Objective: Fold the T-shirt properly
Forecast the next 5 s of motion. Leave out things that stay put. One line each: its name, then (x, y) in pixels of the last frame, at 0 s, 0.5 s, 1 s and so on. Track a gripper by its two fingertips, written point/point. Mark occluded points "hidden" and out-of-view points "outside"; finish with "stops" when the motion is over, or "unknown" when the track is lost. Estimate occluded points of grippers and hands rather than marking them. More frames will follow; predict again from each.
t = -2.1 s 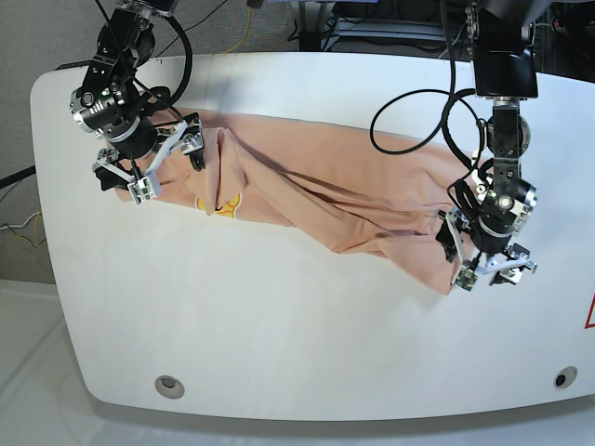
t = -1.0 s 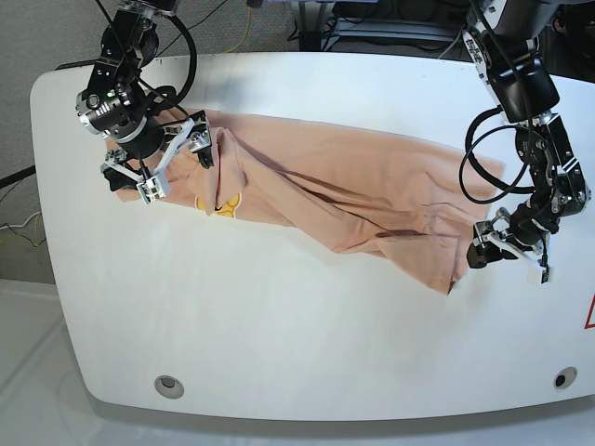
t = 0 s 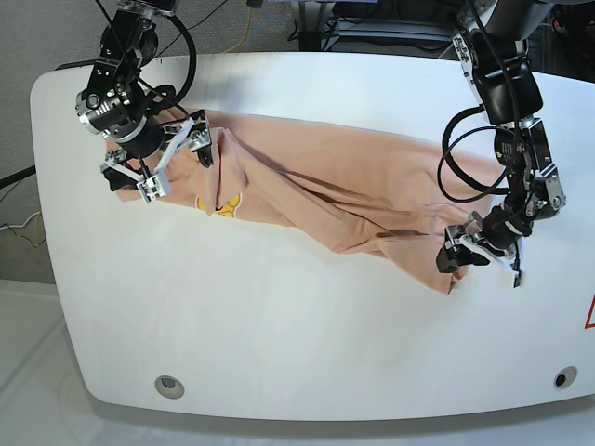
robot's left gripper: (476, 265)/(447, 270) (470, 256)/(442, 263) (464, 260)/(435, 265) (451, 257)/(423, 261) (451, 257)/(424, 262) (438, 258)/(437, 258) (441, 258)/(440, 258) (454, 273)/(453, 273) (458, 272)/(457, 272) (467, 267)/(464, 267) (469, 268)/(442, 269)

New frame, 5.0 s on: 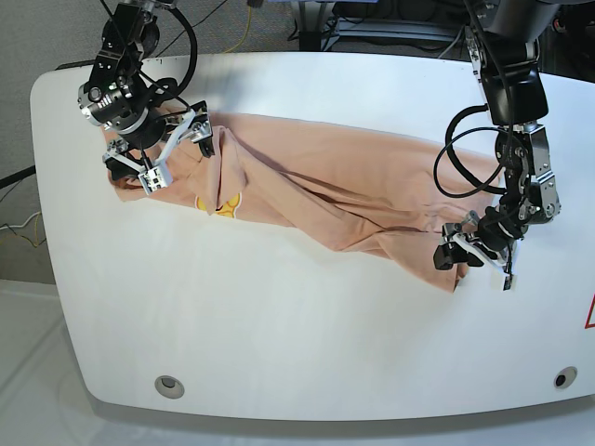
robot's left gripper: (469, 268)/(442, 269) (454, 259)/(428, 261) (455, 262)/(428, 265) (444, 261)/(440, 262) (443, 261)/(441, 261) (441, 270)/(439, 270) (456, 248)/(454, 248) (473, 234)/(471, 235) (472, 226)/(470, 226) (472, 226)/(470, 226) (472, 216)/(470, 216)
robot's right gripper: (209, 154)/(158, 175) (208, 153)/(157, 174) (208, 153)/(157, 174) (208, 153)/(157, 174) (208, 153)/(157, 174) (208, 153)/(157, 174) (208, 153)/(157, 174) (208, 153)/(157, 174) (208, 153)/(157, 174) (188, 161)/(174, 166) (179, 156)/(178, 156)

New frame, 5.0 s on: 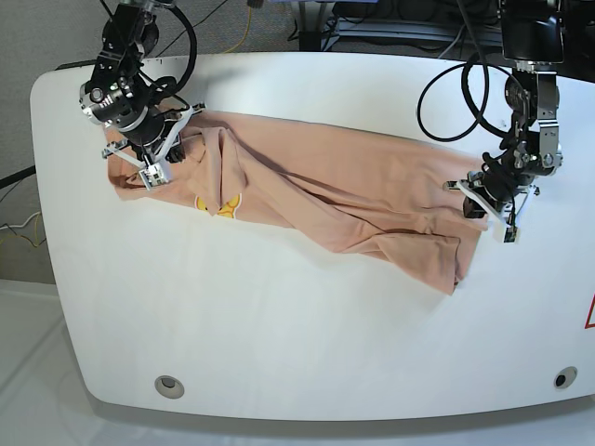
peach T-shirt with yellow print: (317, 190) (320, 194) (324, 198) (331, 203) (335, 203) stops
robot's left gripper: (472, 216)/(470, 216) (472, 200)/(470, 200) (476, 188)/(473, 187) (482, 185)/(480, 184) (496, 194)/(494, 194) (500, 221)/(498, 221) (510, 238)/(483, 237) (492, 248)/(465, 240) (492, 249)/(465, 244) (505, 257)/(482, 258) (506, 259)/(484, 262)
robot's right gripper: (179, 156)/(178, 156) (183, 158)/(182, 158) (186, 175)/(185, 175) (197, 189)/(196, 190) (196, 191)/(195, 191) (191, 201)/(191, 202) (196, 197)/(184, 202) (200, 190)/(180, 198) (201, 183)/(181, 192) stops

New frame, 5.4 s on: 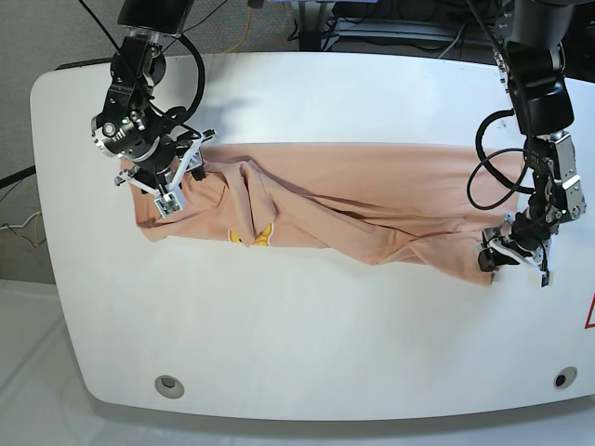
robot's left gripper: (508, 265)/(486, 270) (507, 266)/(485, 271) (506, 259)/(486, 267) (486, 267)/(466, 273) (477, 269)/(456, 274) (483, 273)/(462, 278) (490, 282)/(469, 288) (480, 281)/(459, 287) (476, 273)/(455, 279) (479, 271)/(458, 277) (484, 268)/(462, 272)

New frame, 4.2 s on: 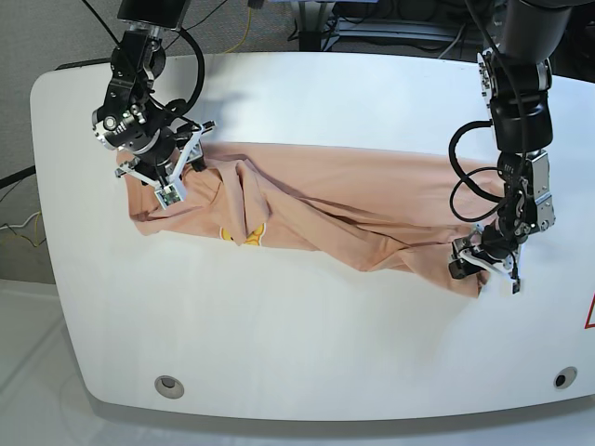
robot's left gripper: (478, 271)/(457, 277) (482, 270)/(461, 276) (478, 268)/(456, 273) (470, 270)/(447, 275) (463, 270)/(453, 272) (459, 271)/(457, 271) (461, 271)/(458, 271) (463, 269)/(460, 269) (469, 278)/(467, 278) (469, 262)/(467, 262) (489, 258)/(487, 258)

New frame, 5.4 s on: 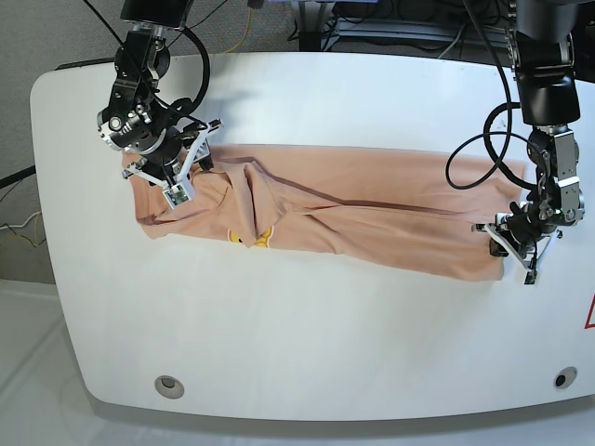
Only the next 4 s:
robot's left gripper: (496, 255)/(494, 255) (503, 252)/(501, 252) (504, 243)/(502, 242) (518, 255)/(493, 247) (516, 277)/(489, 266) (519, 271)/(492, 260) (535, 262)/(507, 256) (540, 256)/(511, 252) (532, 255)/(504, 251)
robot's right gripper: (208, 167)/(188, 176) (208, 163)/(189, 172) (207, 164)/(188, 173) (207, 164)/(188, 173) (207, 164)/(188, 173) (204, 171)/(184, 181) (192, 182)/(191, 182) (193, 206)/(192, 207) (199, 204)/(198, 204)

